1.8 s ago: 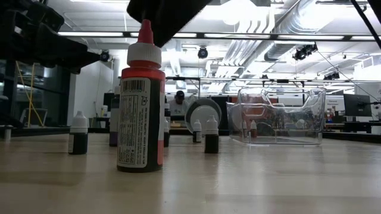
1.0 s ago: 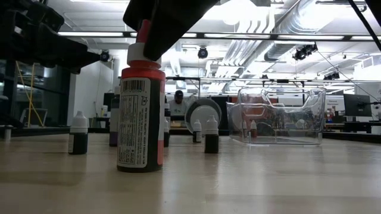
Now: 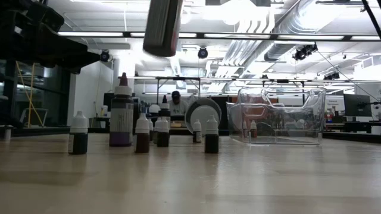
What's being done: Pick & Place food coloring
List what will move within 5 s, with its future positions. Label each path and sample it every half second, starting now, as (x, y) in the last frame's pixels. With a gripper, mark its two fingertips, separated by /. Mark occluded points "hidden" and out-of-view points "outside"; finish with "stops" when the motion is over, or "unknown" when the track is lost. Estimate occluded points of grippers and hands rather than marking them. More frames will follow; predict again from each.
large red food coloring bottle: (166, 6) (215, 8) (235, 17) (235, 18) (235, 37) (254, 66) (270, 92) (271, 104) (269, 112) (268, 119) (266, 121)
robot's right gripper: outside outside outside/(238, 3) (234, 0)/(239, 6) (232, 16)/(236, 21) (256, 59)/(262, 60) (268, 83)/(275, 84) (268, 87)/(274, 88) (262, 100)/(269, 101) (262, 109)/(268, 109) (260, 110)/(269, 110)

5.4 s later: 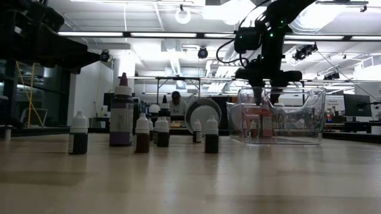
robot's right gripper: (259, 106)/(271, 105) (257, 77)/(269, 80) (258, 46)/(263, 54) (269, 27)/(264, 41) (232, 16)/(224, 32) (163, 30)/(160, 42) (122, 64)/(129, 74) (106, 78)/(118, 86) (82, 92)/(100, 100) (76, 100)/(95, 105) (80, 79)/(94, 87)

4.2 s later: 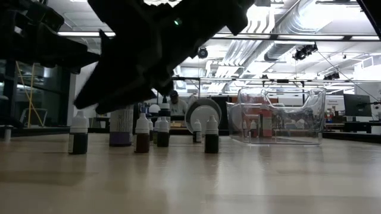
large purple food coloring bottle: (121, 114) (121, 114) (121, 114) (120, 114) (120, 114) (120, 113) (121, 113) (121, 113) (120, 113) (115, 118) (111, 123)
robot's right gripper: (77, 101)/(96, 107) (84, 89)/(100, 95) (71, 87)/(85, 94) (75, 110)/(87, 112) (75, 118)/(87, 118) (77, 121)/(88, 121) (77, 121)/(86, 122) (78, 122)/(83, 122) (78, 121)/(79, 121) (80, 123)/(80, 123) (67, 99)/(67, 99)

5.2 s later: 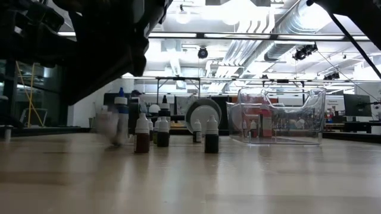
large purple food coloring bottle: (109, 125) (110, 130) (110, 135) stops
robot's right gripper: (67, 98)/(67, 98) (66, 73)/(66, 73) (69, 68)/(69, 68) (17, 26)/(20, 29) (84, 28)/(85, 28) (120, 12)/(120, 12) (101, 10)/(101, 10) (228, 27)/(228, 27) (283, 37)/(283, 37) (296, 38)/(296, 38) (303, 27)/(303, 27)

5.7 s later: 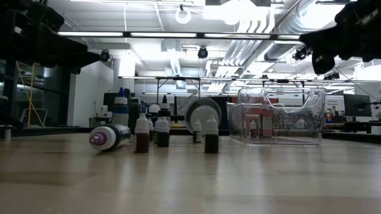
robot's left gripper: (96, 58)/(84, 50) (96, 58)/(84, 50) (96, 58)/(84, 50) (96, 58)/(84, 50) (96, 59)/(84, 50) (96, 61)/(85, 47) (93, 45)/(83, 31) (76, 41)/(77, 20) (41, 41)/(57, 21) (32, 30)/(59, 8) outside
robot's right gripper: (299, 39)/(299, 39) (300, 53)/(300, 53) stops

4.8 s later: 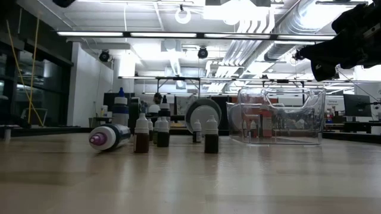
robot's left gripper: outside outside outside outside outside outside outside outside outside outside (73, 106)/(75, 97)

